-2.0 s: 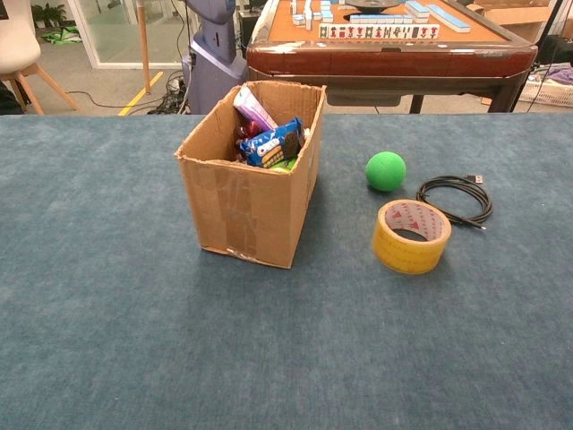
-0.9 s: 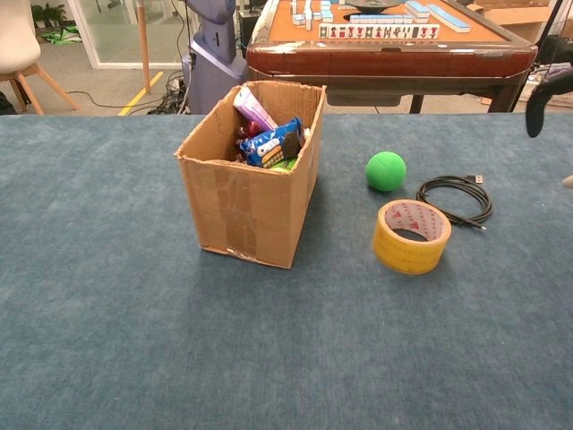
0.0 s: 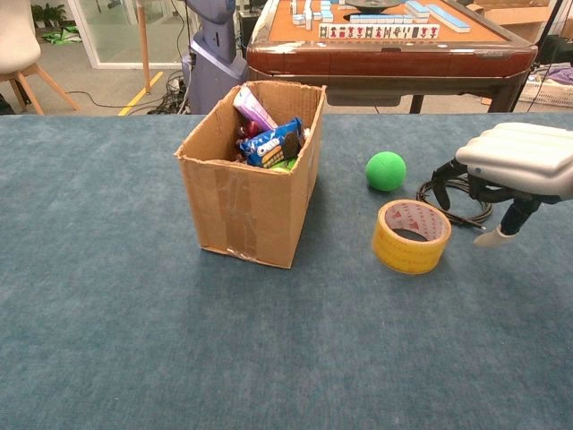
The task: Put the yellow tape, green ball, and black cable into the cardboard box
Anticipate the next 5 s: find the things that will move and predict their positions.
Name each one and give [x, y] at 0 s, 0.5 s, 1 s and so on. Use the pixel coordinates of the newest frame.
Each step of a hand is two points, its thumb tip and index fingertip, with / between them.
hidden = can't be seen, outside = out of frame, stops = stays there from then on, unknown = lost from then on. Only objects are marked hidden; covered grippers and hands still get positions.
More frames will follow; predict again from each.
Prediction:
yellow tape roll: [411, 236] [411, 236] [407, 233] [416, 210] [439, 142] [404, 45] [324, 51] [294, 109] [291, 123] stops
five-fingered robot hand: [475, 242]/[446, 209] [457, 255]/[426, 224] [440, 248]/[422, 233] [449, 223]/[435, 208] [477, 158]/[465, 143] [447, 59]/[434, 36] [362, 67]/[347, 43] [332, 101]/[283, 28] [377, 78]/[337, 4] [476, 84]/[452, 27] [482, 121]/[449, 59]

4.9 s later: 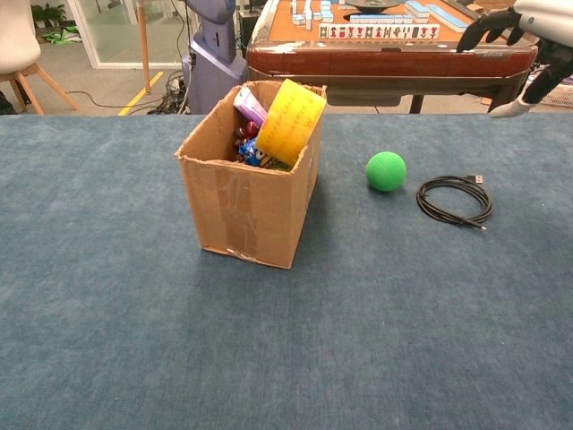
green ball: [386, 171] [386, 171] [386, 171] [386, 171] [386, 171] [389, 169] [402, 107] [394, 52] [346, 35] [293, 79] hidden
five-fingered robot hand: [492, 114]/[459, 50] [442, 150]/[408, 92] [409, 177]/[374, 126] [398, 190]/[368, 142] [397, 191]/[374, 156] [399, 185]/[381, 151] [412, 127]/[395, 85] [404, 77]/[384, 27] [359, 60]/[336, 8] [331, 75]/[302, 11] [338, 82]/[320, 17]

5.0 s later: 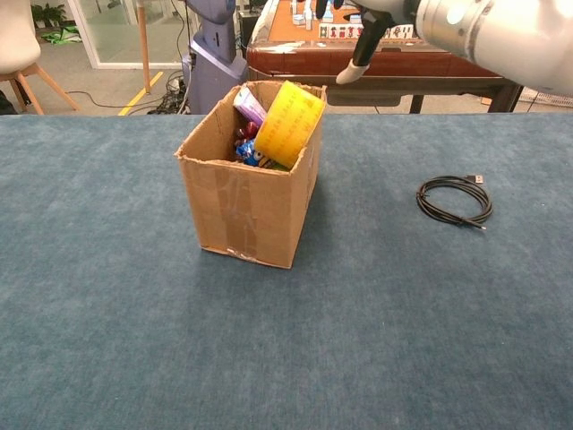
five-fingered robot hand: [338, 82]/[320, 17] [467, 114]/[432, 55] [526, 163]/[493, 118] [523, 202]/[498, 167] [519, 220]/[496, 186] [521, 219]/[499, 192] [507, 217]/[490, 198] [495, 221]/[480, 205] [490, 223]/[476, 211] [488, 224]/[480, 214] [493, 217]/[489, 209]

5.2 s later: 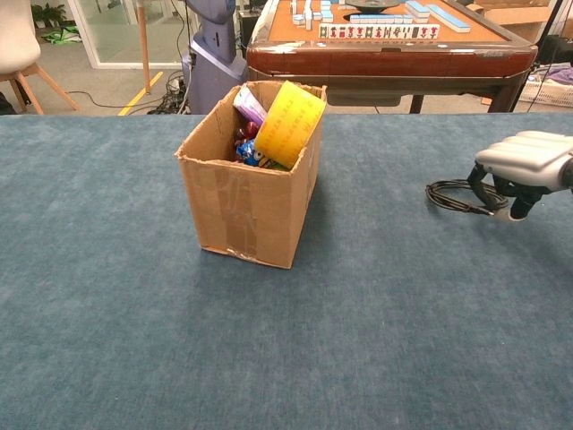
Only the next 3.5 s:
coiled black cable: [466, 197] [482, 139] [456, 53] [364, 33] [311, 47] [301, 75] [302, 81] [302, 81]
five-fingered robot hand: [495, 214]/[492, 206] [509, 156]/[514, 143] [486, 72]/[492, 54] [396, 50]/[398, 33] [337, 64]/[340, 50] [325, 88]/[303, 48] [369, 79]/[329, 11] outside

